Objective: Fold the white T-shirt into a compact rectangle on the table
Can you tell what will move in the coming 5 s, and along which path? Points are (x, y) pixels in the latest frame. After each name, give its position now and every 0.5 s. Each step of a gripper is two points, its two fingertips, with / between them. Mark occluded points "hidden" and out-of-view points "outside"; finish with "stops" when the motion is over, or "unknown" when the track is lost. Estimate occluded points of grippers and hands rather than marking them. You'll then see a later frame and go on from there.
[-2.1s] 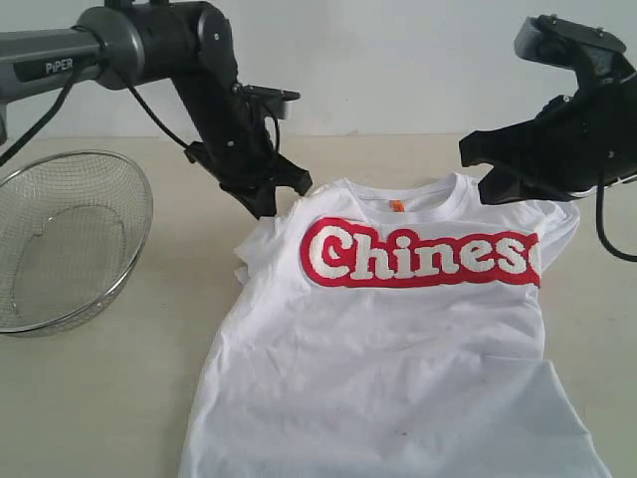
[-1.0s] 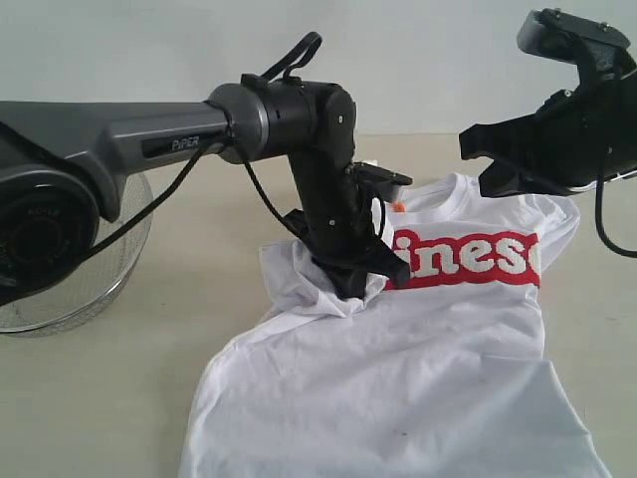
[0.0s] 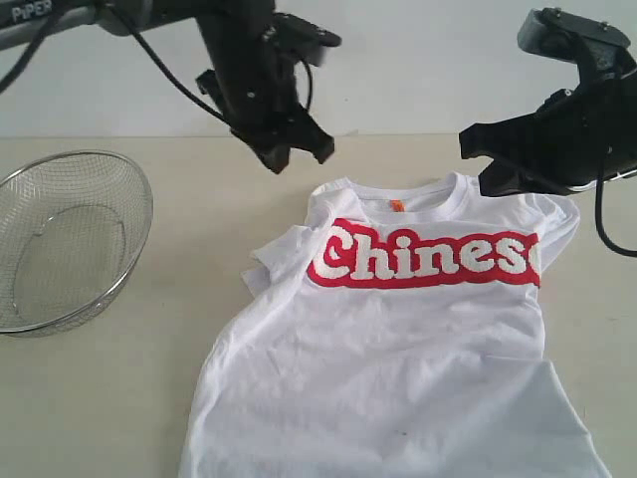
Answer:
white T-shirt: (395, 347) (395, 347) (395, 347) (395, 347) (395, 347) (395, 346) (395, 346) (393, 345) (389, 342) (385, 337) (384, 336)
robot's left gripper: (274, 167)/(279, 170) (226, 223)/(254, 229) (217, 232)/(237, 249) (221, 254)/(229, 276) (252, 245)/(257, 268) (257, 260)/(261, 284) (272, 248)/(278, 270) (261, 248)/(261, 251) (210, 230)/(210, 233) (206, 197)/(207, 200) (227, 207)/(228, 209)
robot's right gripper: (480, 186)/(480, 186) (480, 187)/(480, 187) (480, 187)/(480, 187) (480, 187)/(480, 187) (480, 187)/(480, 187) (480, 187)/(480, 187) (480, 187)/(480, 187) (480, 187)/(480, 187) (479, 194)/(479, 194) (476, 198)/(476, 198) (474, 198)/(474, 198)

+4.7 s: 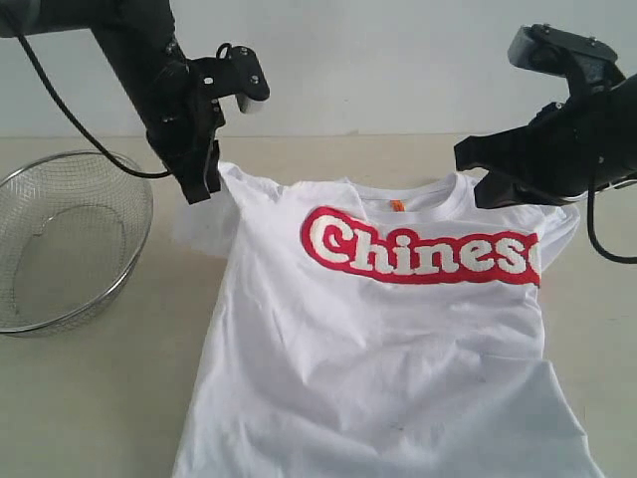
white T-shirt: (383, 335) (385, 338) (391, 342) (398, 346) stops
robot's left gripper: (212, 186)/(213, 190) (238, 219)/(239, 222) (283, 286)/(284, 288) (351, 384)/(352, 386) (367, 407)/(369, 409) (396, 395)/(399, 397) (388, 388)/(417, 401) (357, 321)/(388, 330) (286, 215)/(315, 213) (312, 224)/(339, 218) (312, 237)/(339, 231)
robot's right gripper: (476, 198)/(476, 198) (470, 201)/(470, 201) (469, 202)/(469, 202) stops

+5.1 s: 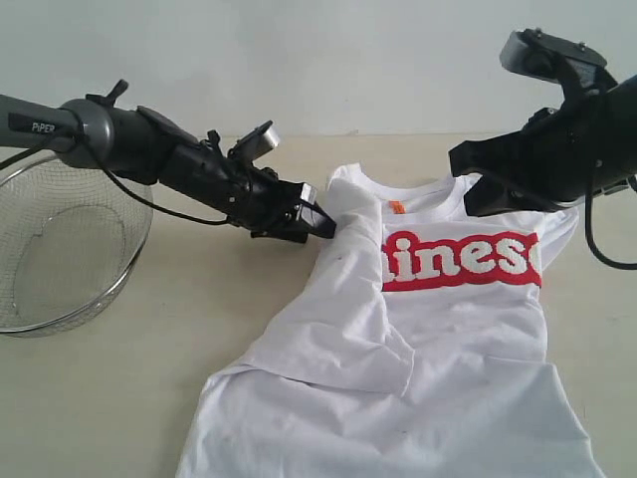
white T-shirt: (401, 348) (401, 348) (401, 348) (401, 348) (396, 342) (390, 336) stops
robot's left gripper: (313, 236)/(340, 230) (322, 232)/(348, 226) (335, 227)/(340, 226) (336, 219)/(339, 218) (315, 177)/(318, 177) (277, 153)/(279, 153) (258, 181)/(261, 182) (269, 230)/(272, 230) (257, 249)/(260, 249) (254, 257)/(257, 258) (230, 250)/(233, 251)
robot's right gripper: (466, 206)/(466, 206) (466, 205)/(466, 205) (466, 205)/(466, 205) (466, 204)/(466, 204) (466, 205)/(466, 205) (452, 211)/(452, 211) (446, 243)/(446, 243) (445, 248)/(445, 248) stops

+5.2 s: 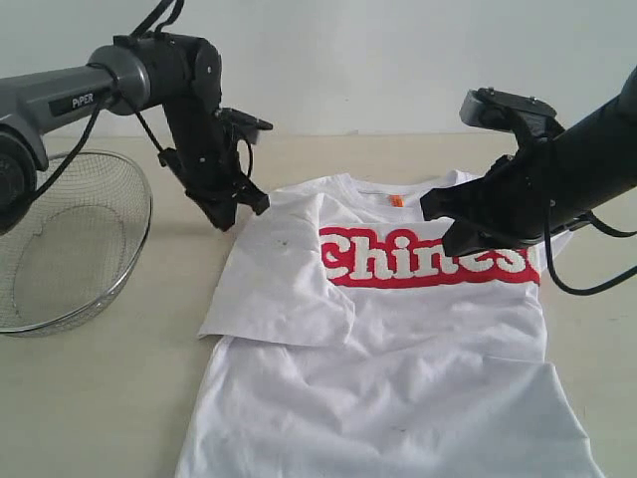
robot's left gripper: (227, 226)/(229, 228) (270, 198)/(273, 199) (259, 237)/(261, 238) (249, 278)/(252, 279) (250, 288)/(253, 289) (230, 276)/(233, 277) (225, 247)/(228, 249) (203, 217)/(206, 218) (255, 132)/(258, 132) (319, 200)/(322, 200) (346, 325)/(350, 326)
robot's right gripper: (445, 248)/(445, 248) (445, 247)/(445, 247) (446, 246)/(446, 246) (445, 247)/(445, 247) (445, 248)/(445, 248) (445, 248)/(445, 248) (445, 249)/(445, 249) (444, 248)/(444, 248) (465, 202)/(465, 202) (534, 228)/(534, 228) (531, 258)/(531, 258)

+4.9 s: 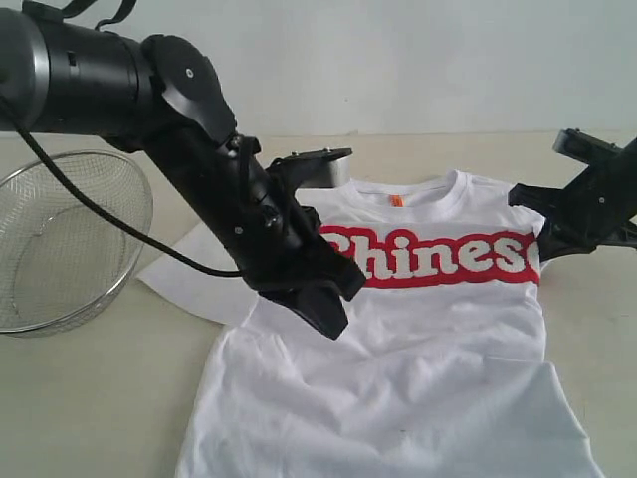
robot's left gripper: (342, 330)/(346, 332) (341, 317)/(344, 318) (304, 311)/(307, 313) (286, 338)/(289, 340) (291, 336)/(294, 338) (289, 345)/(292, 347) (255, 340)/(258, 341) (243, 337)/(246, 338) stops
robot's right gripper: (532, 257)/(532, 257) (550, 265)/(550, 265) (581, 264)/(581, 264) (589, 264)/(589, 264) (590, 265)/(590, 265) (590, 265)/(590, 265) (590, 265)/(590, 265) (617, 266)/(617, 266) (575, 223)/(575, 223) (559, 248)/(559, 248) (555, 248)/(555, 248)

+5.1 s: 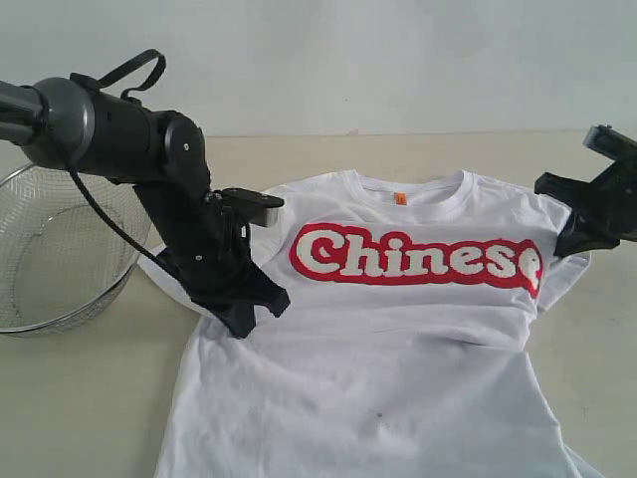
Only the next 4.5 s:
robot's right gripper: (553, 252)/(553, 252) (562, 256)/(562, 256) (582, 240)/(582, 240) (583, 226)/(583, 226) (579, 180)/(579, 180) (595, 298)/(595, 298) (620, 457)/(620, 457) outside outside outside

